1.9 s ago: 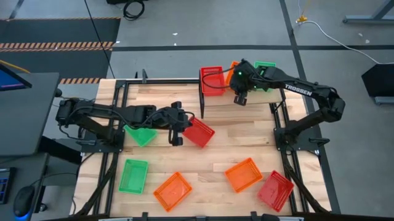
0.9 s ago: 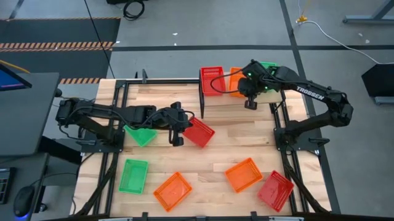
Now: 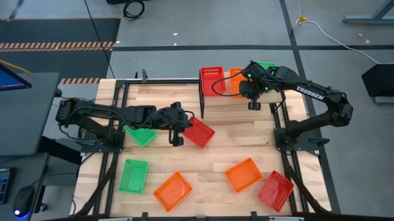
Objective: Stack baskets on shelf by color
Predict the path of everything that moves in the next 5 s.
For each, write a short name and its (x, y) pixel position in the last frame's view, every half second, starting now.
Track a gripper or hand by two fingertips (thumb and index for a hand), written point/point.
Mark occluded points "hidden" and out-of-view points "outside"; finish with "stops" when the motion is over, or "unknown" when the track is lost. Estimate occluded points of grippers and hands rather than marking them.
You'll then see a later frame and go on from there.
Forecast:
green plastic basket: (265, 77) (265, 77) (265, 77) (265, 77) (265, 78) (268, 80) (268, 82) (267, 88) stops
robot's right gripper: (244, 96)/(244, 94) (247, 95)/(247, 91) (266, 91)/(267, 86) (262, 89)/(263, 84) (263, 91)/(264, 88) (269, 94)/(269, 94) (273, 94)/(274, 90) (260, 102)/(262, 98) (266, 99)/(267, 96) (273, 91)/(275, 87) (270, 109)/(272, 106)

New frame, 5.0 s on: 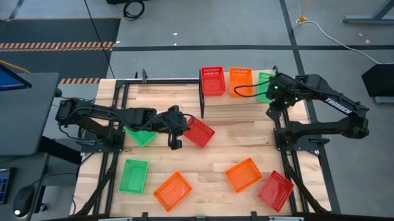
robot's left gripper: (190, 128)/(190, 129) (190, 130)/(190, 131) (191, 135)/(191, 136) (191, 137)/(191, 137) (192, 145)/(192, 146) (203, 137)/(204, 142) (207, 133)/(210, 142) (207, 133)/(210, 141) (205, 137)/(207, 144) (206, 143)/(206, 144) (210, 144)/(210, 144)
robot's right gripper: (270, 109)/(272, 106) (274, 108)/(276, 105) (273, 102)/(276, 99) (266, 112)/(268, 109) (246, 120)/(247, 117) (233, 135)/(233, 132) (230, 134)/(231, 131) (231, 138)/(232, 135) (233, 142)/(233, 139) (234, 147)/(234, 144) (235, 149)/(235, 146)

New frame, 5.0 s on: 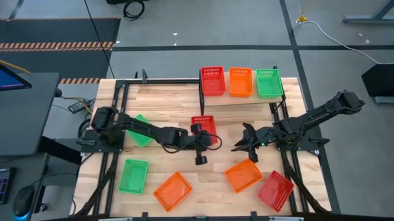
red plastic basket: (204, 130) (212, 119) (214, 88) (215, 74) (214, 74) (214, 76) (213, 80) stops
robot's left gripper: (210, 144)/(210, 144) (217, 135)/(217, 135) (219, 104)/(219, 104) (220, 87)/(220, 87) (219, 91)/(219, 91) (219, 90)/(219, 90) (218, 87)/(219, 91) (219, 89)/(220, 93) (209, 122)/(209, 126) (207, 153)/(207, 156) (185, 186)/(184, 190)
robot's right gripper: (235, 149)/(235, 146) (236, 151)/(235, 148) (235, 151)/(235, 148) (235, 151)/(235, 148) (236, 153)/(236, 149) (237, 154)/(236, 151) (237, 155)/(237, 152) (237, 155)/(237, 152) (238, 157)/(238, 153) (238, 157)/(238, 154) (239, 160)/(238, 156)

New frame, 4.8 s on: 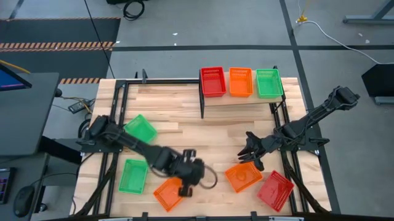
orange plastic basket: (172, 192) (172, 192) (172, 191) (172, 191) (171, 192) (173, 188) (186, 170) (199, 151) (217, 124) (235, 91) (239, 67)
robot's left gripper: (198, 174)/(197, 177) (173, 202)/(171, 208) (169, 202)/(166, 210) (165, 206)/(162, 213) (161, 204)/(158, 211) (165, 199)/(162, 204) (179, 188)/(179, 189) (199, 165)/(199, 165) (219, 140)/(219, 141) (238, 107)/(238, 107) (243, 86)/(243, 86)
robot's right gripper: (238, 159)/(238, 155) (239, 160)/(238, 157) (238, 161)/(237, 157) (238, 161)/(237, 157) (237, 161)/(237, 157) (238, 162)/(237, 158) (238, 162)/(237, 159) (240, 163)/(239, 160) (238, 151)/(238, 148) stops

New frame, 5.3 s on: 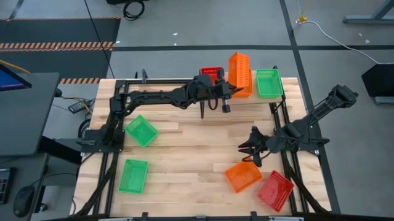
orange plastic basket: (239, 71) (240, 79) (241, 86) (239, 90) (236, 93) (231, 95) (225, 97) (222, 101) (220, 105) (222, 99) (230, 90)
robot's left gripper: (241, 88)/(242, 88) (238, 91)/(238, 92) (238, 99)/(237, 100) (233, 105)/(232, 105) (226, 107)/(226, 108) (222, 108)/(221, 109) (215, 110)/(215, 110) (212, 114)/(211, 115) (212, 116)/(212, 117) (216, 115)/(214, 116) (213, 97)/(212, 100)
robot's right gripper: (238, 150)/(238, 147) (236, 137)/(236, 134) (260, 83)/(262, 79) (256, 74)/(262, 66) (243, 75)/(249, 68) (231, 80)/(236, 72) (229, 91)/(233, 83) (231, 92)/(234, 85) (232, 101)/(235, 94) (234, 95)/(234, 94) (242, 79)/(242, 79)

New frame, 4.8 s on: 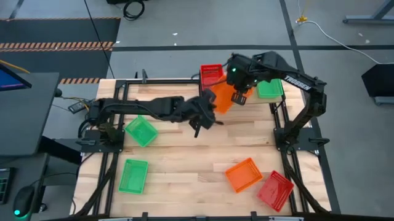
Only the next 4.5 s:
orange plastic basket: (224, 95) (241, 81) (241, 77) (243, 77) (245, 78) (244, 79) (243, 80) stops
operator's hand: outside outside outside outside (310, 214)/(297, 196) (306, 216)/(295, 198) (302, 218)/(294, 201) (300, 220)/(292, 202) outside outside
robot's left gripper: (216, 106)/(215, 109) (210, 89)/(210, 93) (212, 97)/(212, 100) (215, 108)/(215, 110) (216, 113)/(216, 115) (218, 115)/(218, 117) (218, 115)/(217, 117) (217, 116)/(217, 117) (217, 117)/(217, 117) (213, 111)/(213, 112)
robot's right gripper: (237, 87)/(237, 87) (252, 69)/(252, 68) (249, 65)/(249, 65) (249, 63)/(249, 63) (248, 66)/(248, 62) (244, 70)/(245, 65) (245, 71)/(245, 69) (241, 70)/(242, 65) (248, 77)/(250, 71) (246, 81)/(249, 76)

